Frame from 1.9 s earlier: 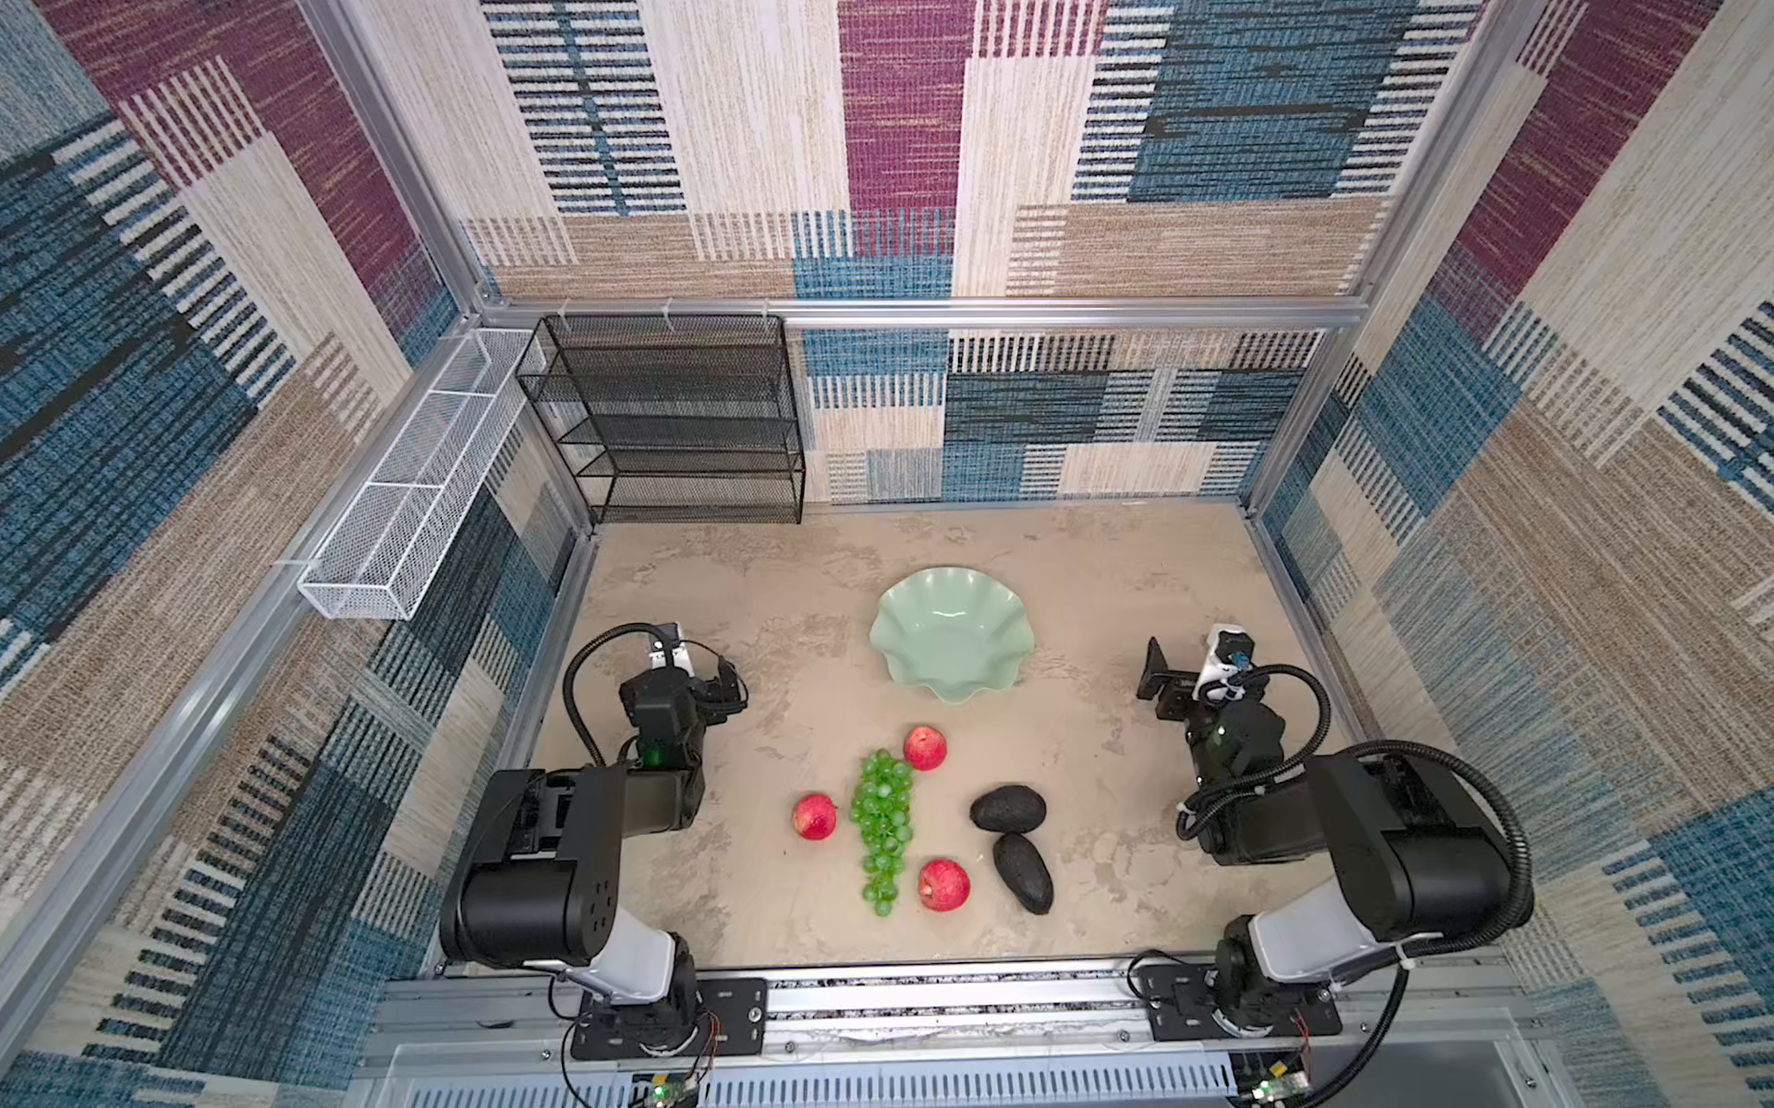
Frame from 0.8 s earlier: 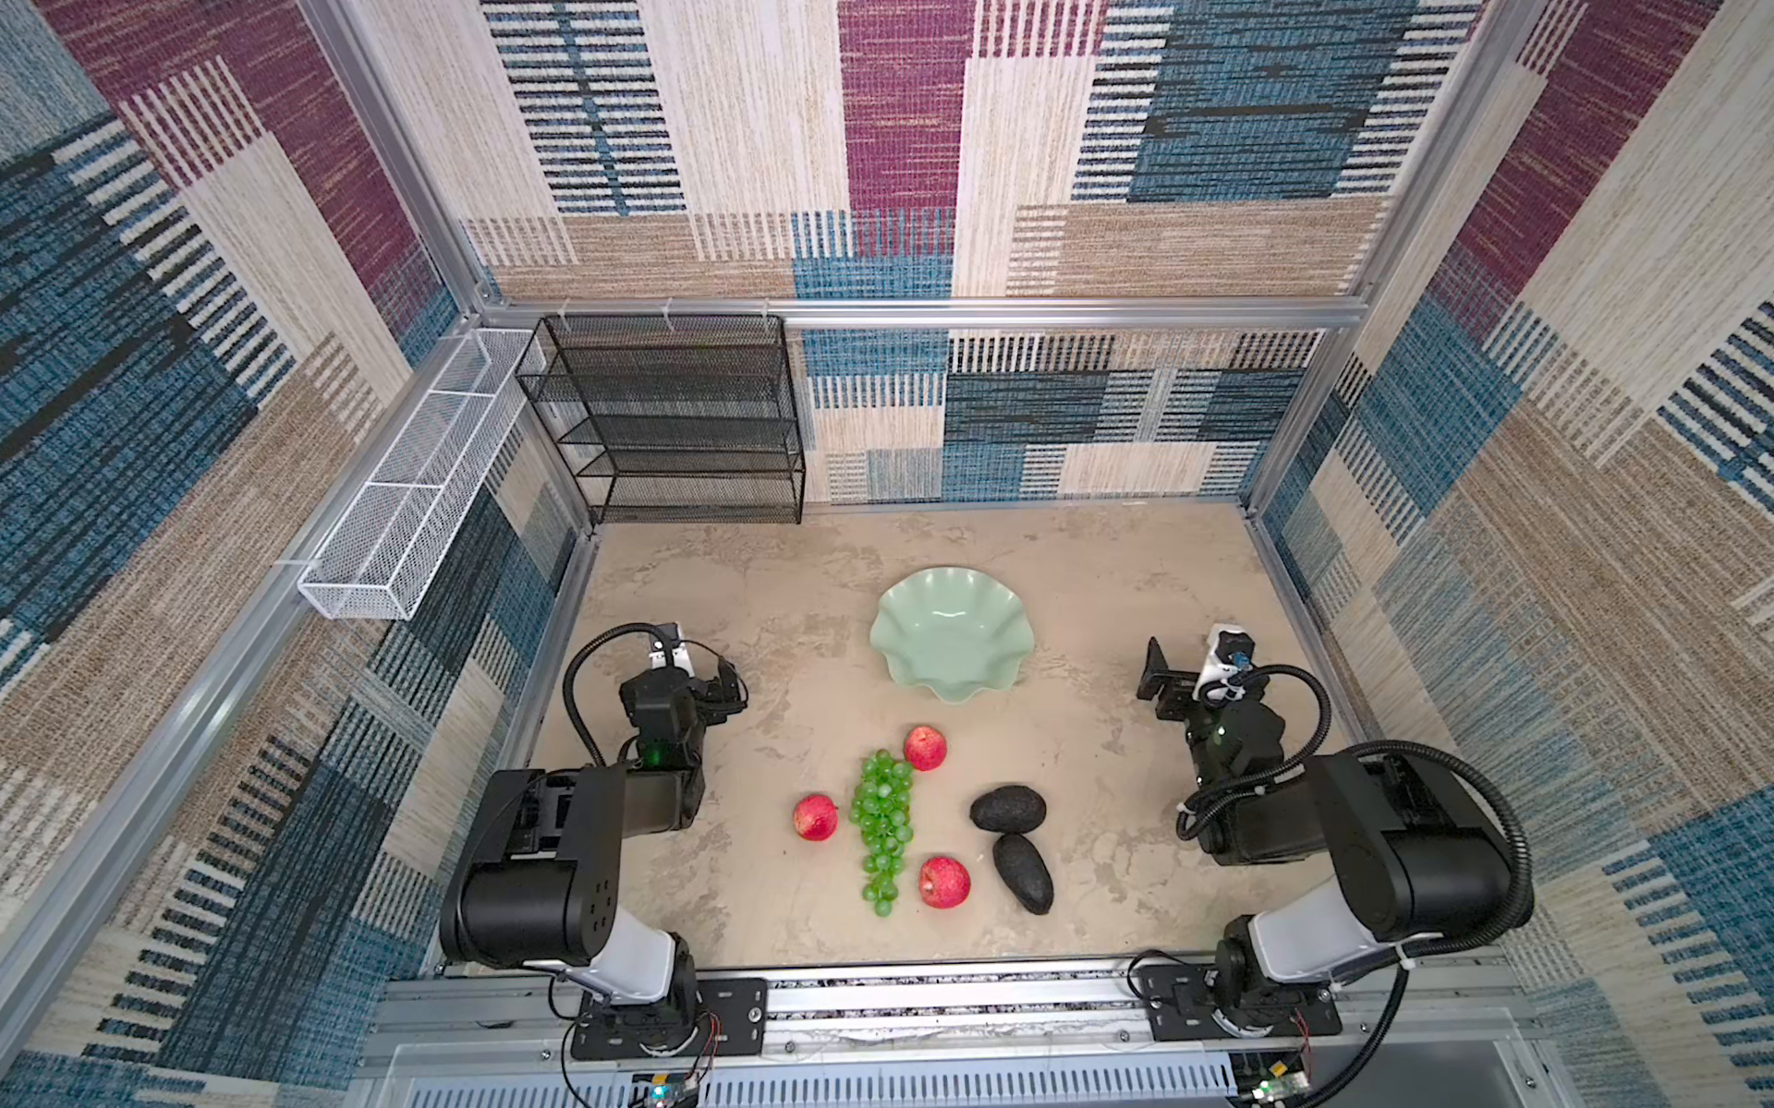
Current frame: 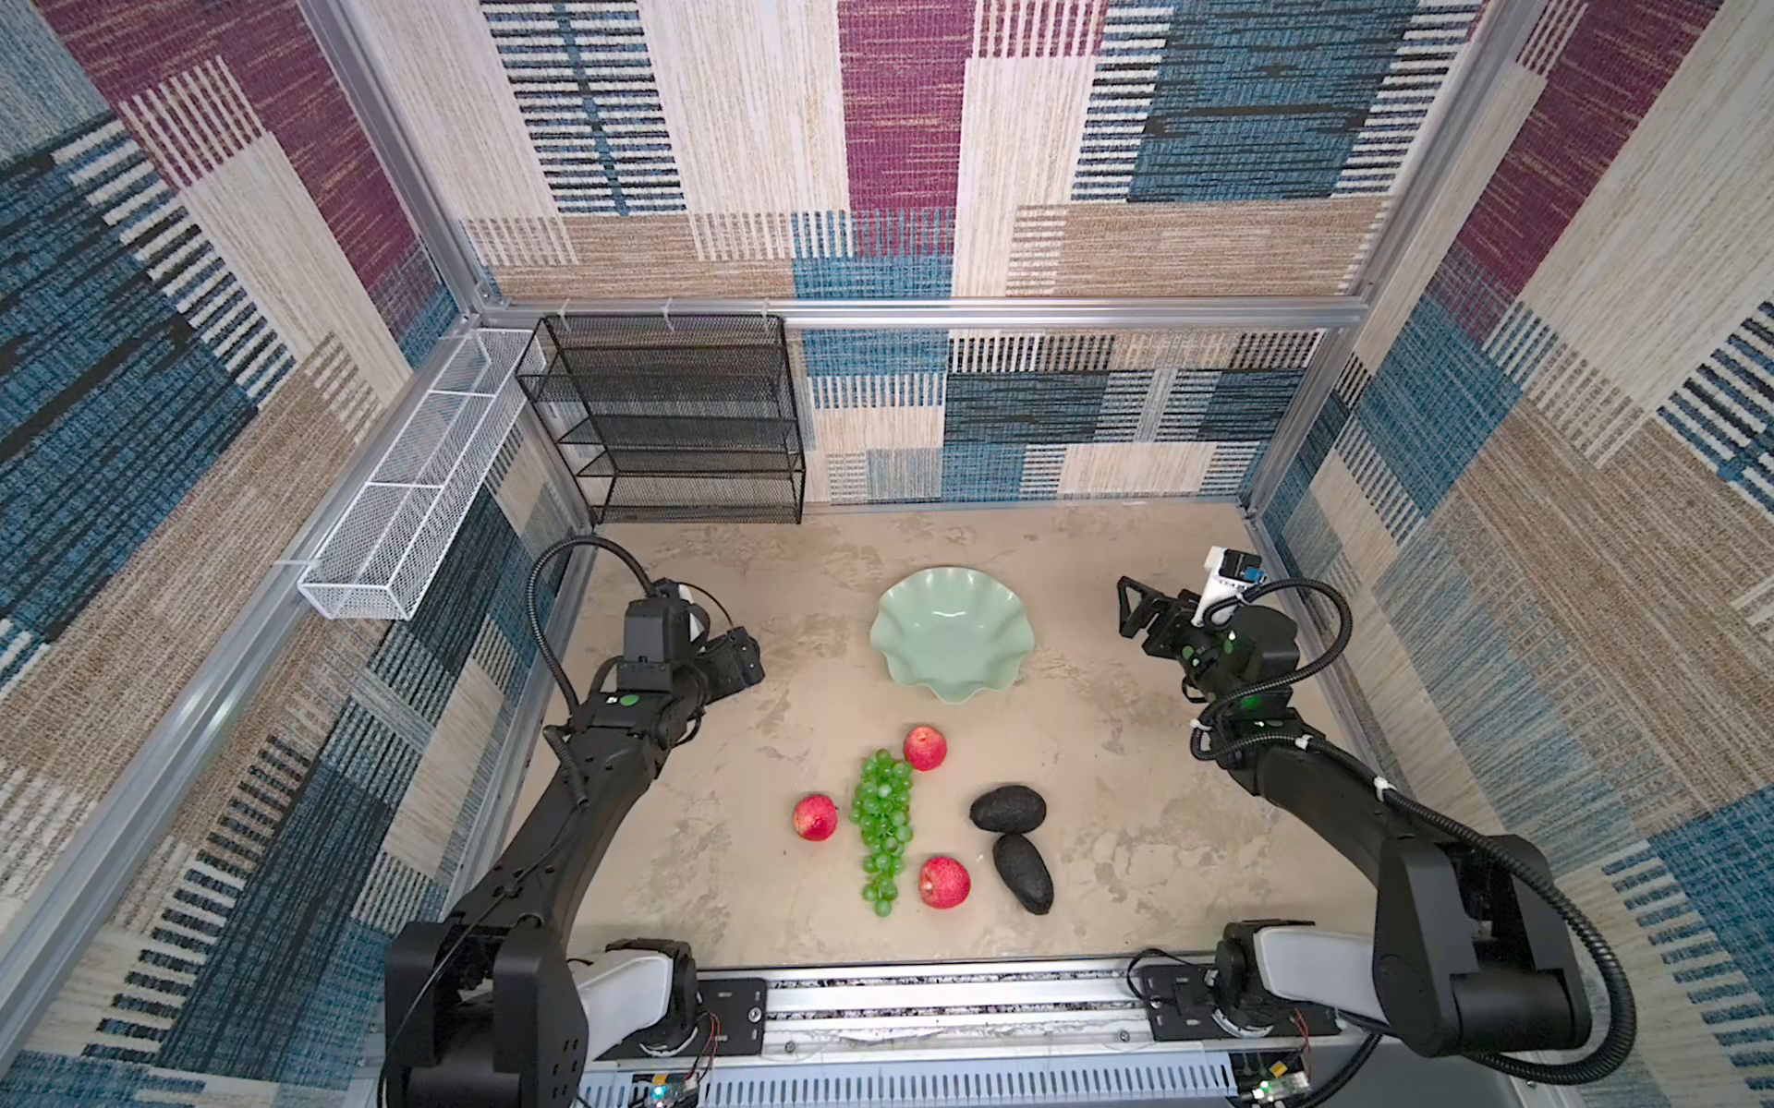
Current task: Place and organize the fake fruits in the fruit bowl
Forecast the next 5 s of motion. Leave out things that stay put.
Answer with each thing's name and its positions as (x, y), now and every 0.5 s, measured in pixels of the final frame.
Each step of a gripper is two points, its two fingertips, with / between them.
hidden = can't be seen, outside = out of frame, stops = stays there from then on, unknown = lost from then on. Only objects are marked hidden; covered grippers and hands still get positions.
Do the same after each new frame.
small red apple: (815, 817) (815, 817) (815, 817) (815, 789) (877, 639) (917, 624) (944, 620) stops
dark avocado: (1023, 873) (1023, 873) (1023, 873) (1023, 873) (1023, 873) (1023, 873) (1023, 873) (1023, 873) (1023, 873) (1025, 873) (1013, 798)
robot's left gripper: (702, 669)/(758, 646) (753, 797)/(810, 776) (778, 828)/(827, 813) (797, 802)/(830, 794) (858, 643)/(890, 642) (925, 614)/(954, 613) (925, 623)/(966, 620) (896, 577)/(942, 573) (799, 579)/(851, 569) (756, 603)/(806, 586) (748, 617)/(795, 596)
robot's right gripper: (1122, 581)/(1179, 593) (1103, 594)/(1155, 608) (1103, 606)/(1153, 621) (1101, 610)/(1150, 627) (1109, 601)/(1161, 620) (1112, 617)/(1169, 636) (1088, 619)/(1144, 633) (1024, 730)/(1078, 724) (998, 854)/(1055, 842) (1000, 866)/(1036, 859) (999, 795)/(1034, 789)

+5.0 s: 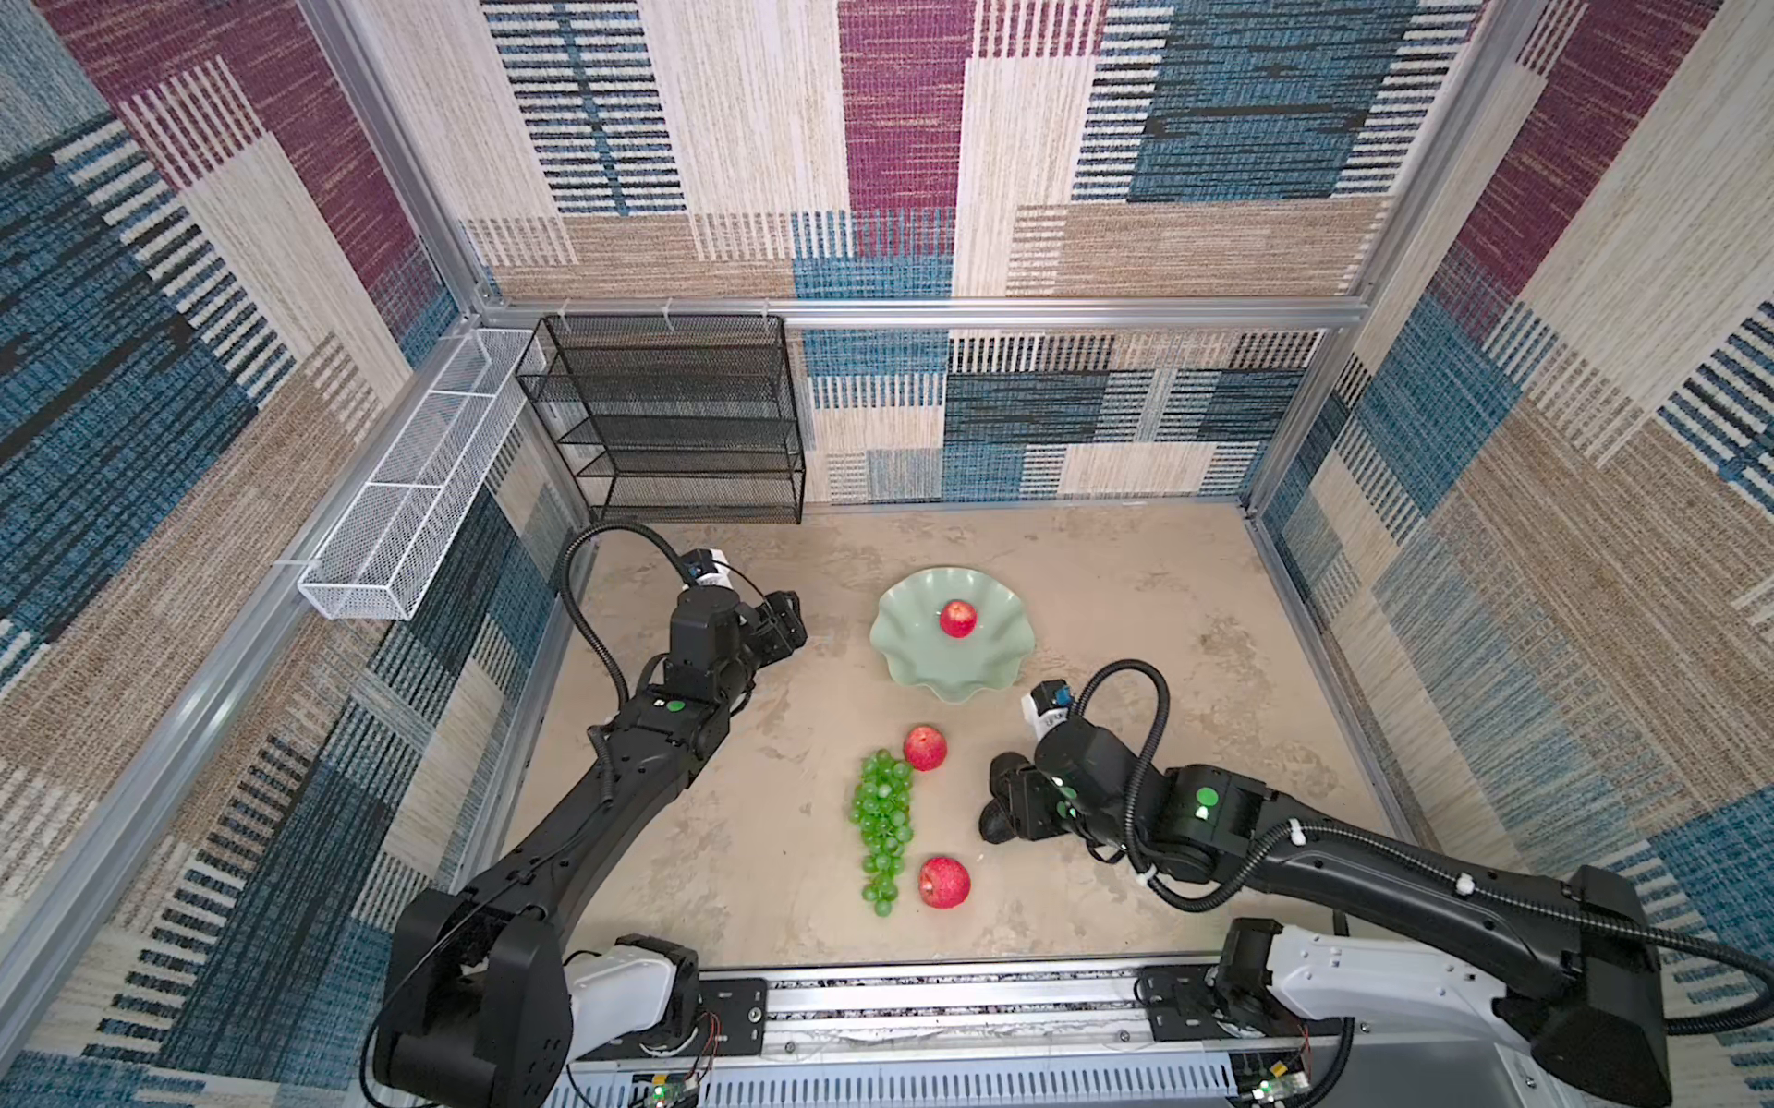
large red apple: (942, 884) (942, 884) (942, 884) (942, 884) (942, 884) hidden hidden hidden (951, 651) stops
dark avocado: (1012, 792) (948, 626) (930, 631) (926, 634) (926, 634) (926, 634) (926, 634) hidden hidden hidden hidden
robot's left gripper: (747, 617)/(795, 596) (720, 631)/(771, 610) (684, 663)/(742, 644) (744, 697)/(793, 687) (886, 792)/(934, 807) (916, 846)/(967, 870) (922, 868)/(967, 890) (943, 836)/(977, 852) (939, 651)/(971, 663) (938, 639)/(968, 647) (931, 627)/(973, 637)
robot's right gripper: (993, 786)/(1029, 779) (928, 621)/(961, 613) (908, 624)/(939, 615) (920, 585)/(979, 572) (1006, 614)/(1066, 613) (1026, 618)/(1085, 621) (1035, 625)/(1095, 629) (1039, 626)/(1099, 632) (1042, 625)/(1102, 630) (1036, 628)/(1096, 634) (1027, 677)/(1085, 681)

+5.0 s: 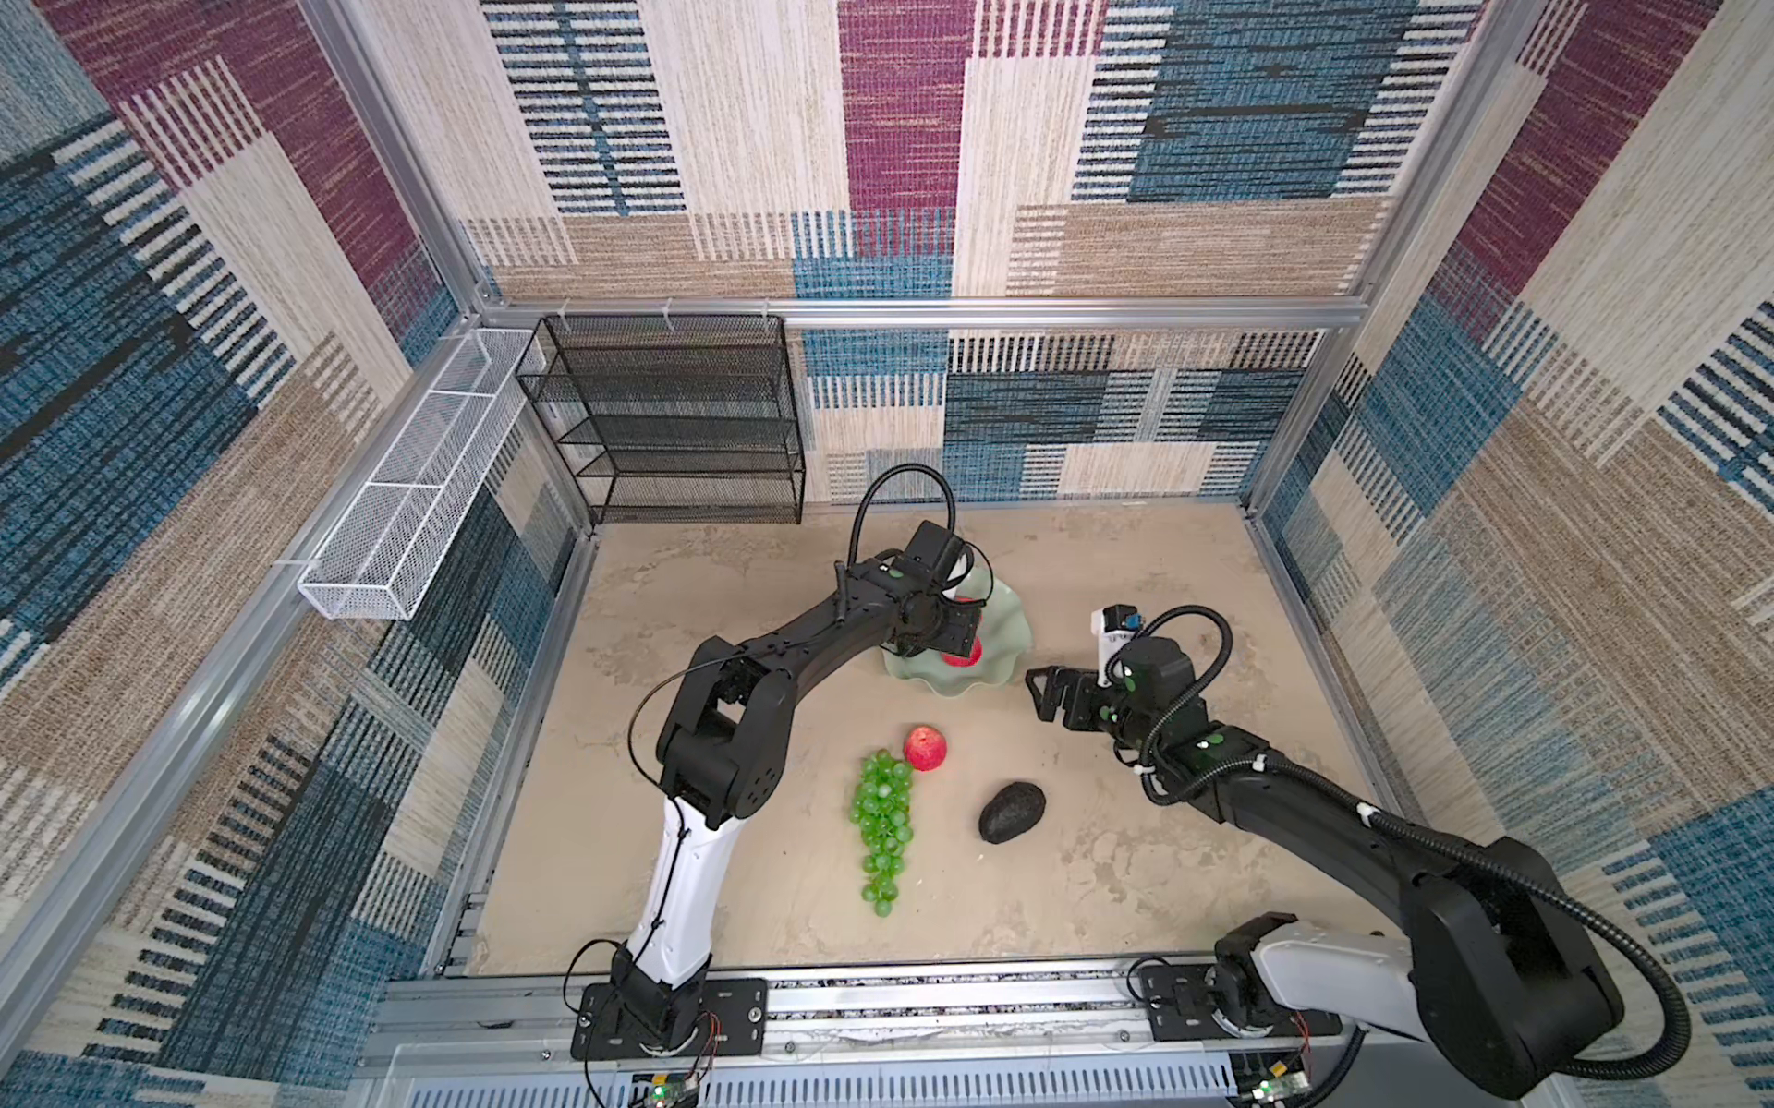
dark avocado: (1012, 812) (1012, 812) (992, 753) (973, 695) (937, 634) (940, 648) (942, 647) (944, 646) (945, 645) hidden hidden
robot's left gripper: (931, 627)/(973, 637) (881, 587)/(932, 593) (770, 638)/(828, 633) (742, 664)/(800, 654) (724, 676)/(784, 663) (721, 678)/(780, 664) (725, 677)/(783, 664) (728, 678)/(786, 662) (722, 685)/(780, 669) (723, 691)/(779, 674) (721, 699)/(777, 681)
robot's right gripper: (1027, 677)/(1085, 681) (990, 783)/(1046, 791) (982, 800)/(1019, 807) (961, 680)/(1000, 678) (923, 623)/(960, 615) (920, 637)/(964, 629) (934, 670)/(982, 655) (904, 731)/(950, 716) (908, 738)/(939, 730) (954, 675)/(987, 670) (901, 632)/(931, 624)

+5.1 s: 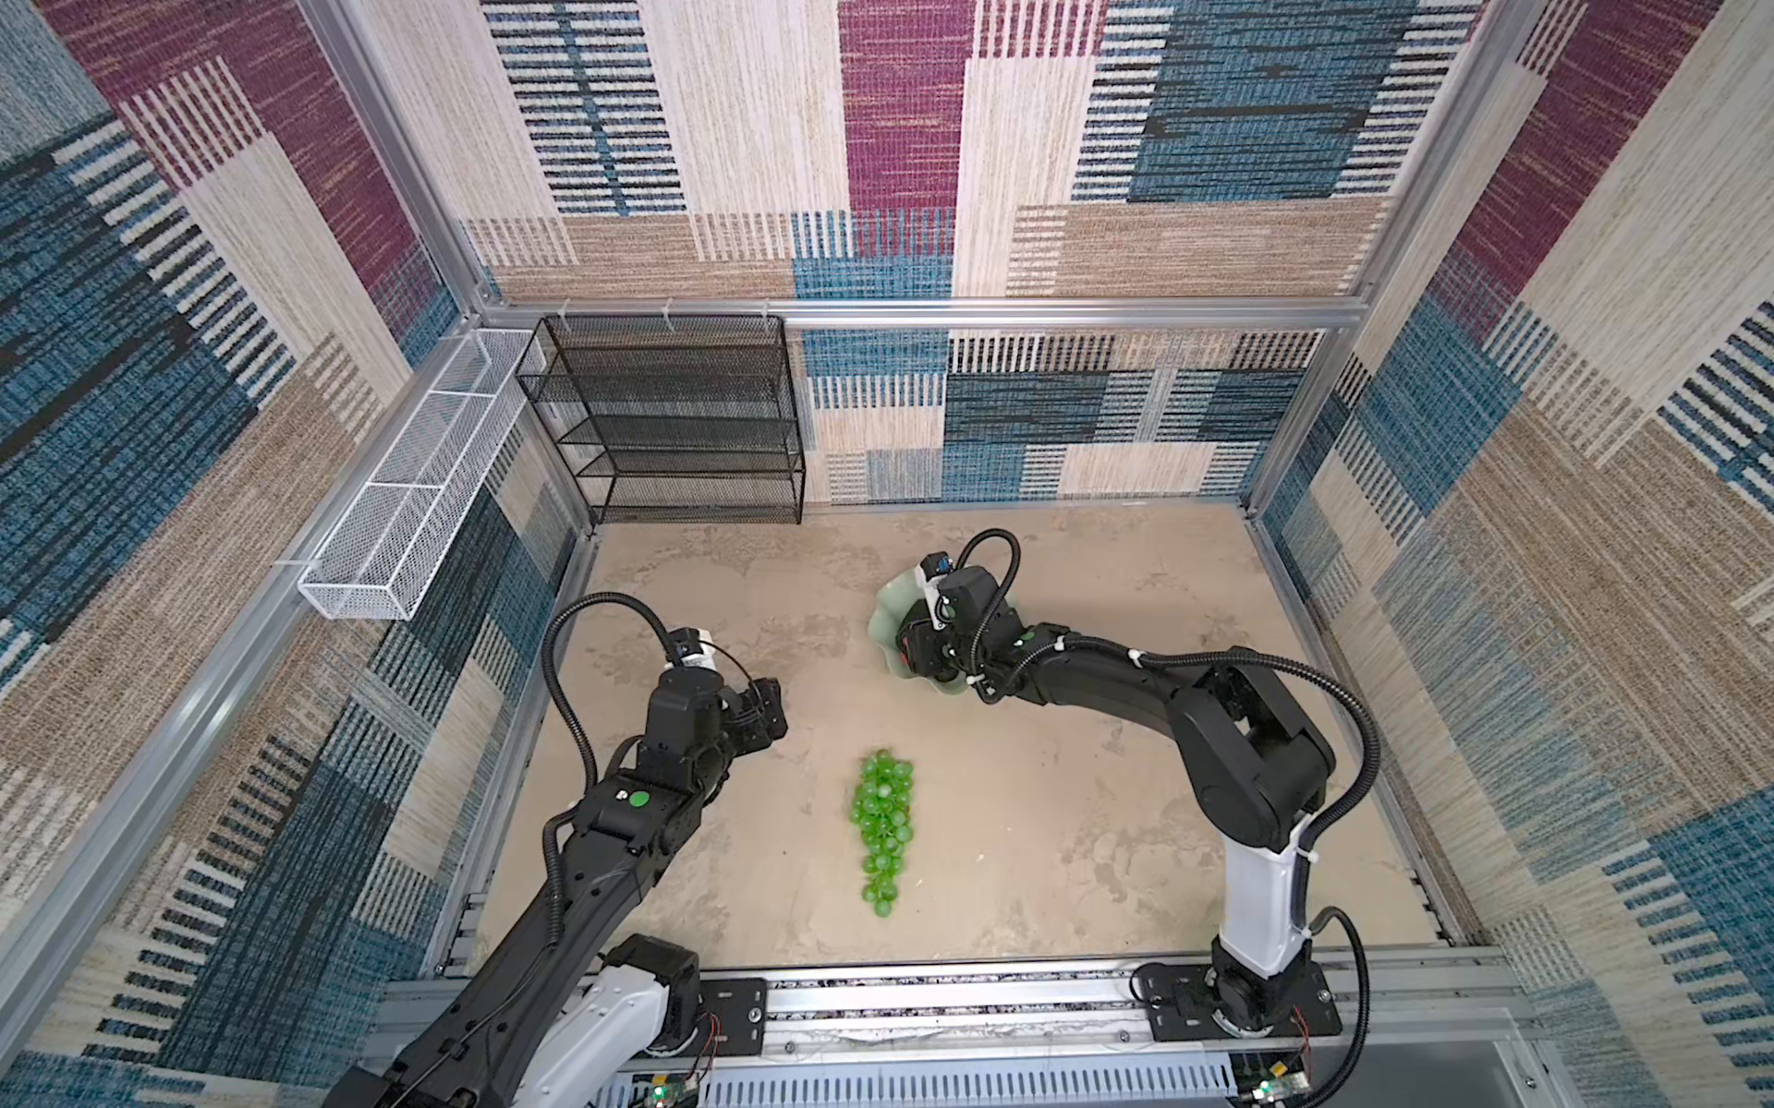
bunch of green grapes: (882, 825) (882, 825) (880, 826) (877, 827) (888, 798) (933, 677) (956, 622) (963, 616) stops
robot's left gripper: (719, 701)/(775, 683) (715, 699)/(771, 680) (708, 696)/(765, 676) (706, 697)/(762, 677) (704, 698)/(760, 677) (701, 697)/(757, 676) (700, 696)/(756, 675) (687, 693)/(747, 670) (639, 700)/(713, 681) (646, 687)/(715, 673) (649, 676)/(718, 664)
robot's right gripper: (899, 638)/(931, 630) (891, 668)/(948, 647) (868, 792)/(922, 758) (846, 810)/(890, 779) (858, 789)/(879, 776) (914, 651)/(935, 645) (954, 582)/(976, 579) (943, 567)/(994, 567) (1031, 596)/(1096, 594) (1152, 629)/(1229, 646) (1159, 629)/(1234, 642)

